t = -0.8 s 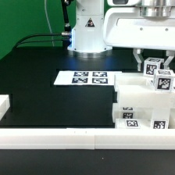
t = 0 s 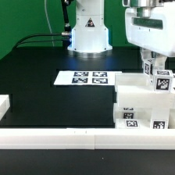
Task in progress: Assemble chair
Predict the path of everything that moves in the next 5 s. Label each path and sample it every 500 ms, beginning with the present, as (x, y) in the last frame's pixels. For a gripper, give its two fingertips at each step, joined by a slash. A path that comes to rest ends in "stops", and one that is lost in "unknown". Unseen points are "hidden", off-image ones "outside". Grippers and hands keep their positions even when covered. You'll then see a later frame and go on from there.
white tagged chair nut: (153, 68) (155, 68) (160, 69) (158, 68) (157, 68) (155, 68) (154, 68) (155, 68) (159, 68) (162, 68) (163, 68)
white chair assembly: (151, 101) (152, 101) (154, 100) (153, 101) (153, 101) (152, 101) (151, 101) (151, 101) (153, 101) (154, 100) (155, 100)
gripper: (150, 70)/(156, 73) (154, 70)/(156, 73) (155, 69)/(155, 76) (148, 69)/(170, 75) (140, 70)/(173, 73) (149, 71)/(163, 73) (150, 70)/(157, 73) (153, 70)/(155, 74) (160, 70)/(157, 73) (162, 69)/(159, 74) (159, 66)/(160, 74)

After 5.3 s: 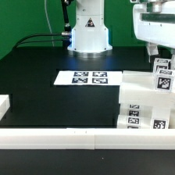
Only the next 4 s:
white chair assembly: (154, 100) (155, 100) (156, 100) (154, 100) (153, 100) (152, 100) (146, 100) stops
gripper: (157, 64)/(172, 71) (149, 66)/outside (154, 71)/outside (157, 71)/(169, 73) (159, 71)/(165, 74) (163, 71)/(163, 74) (164, 73)/(160, 76) (167, 72)/(160, 77) (171, 55)/(164, 59)

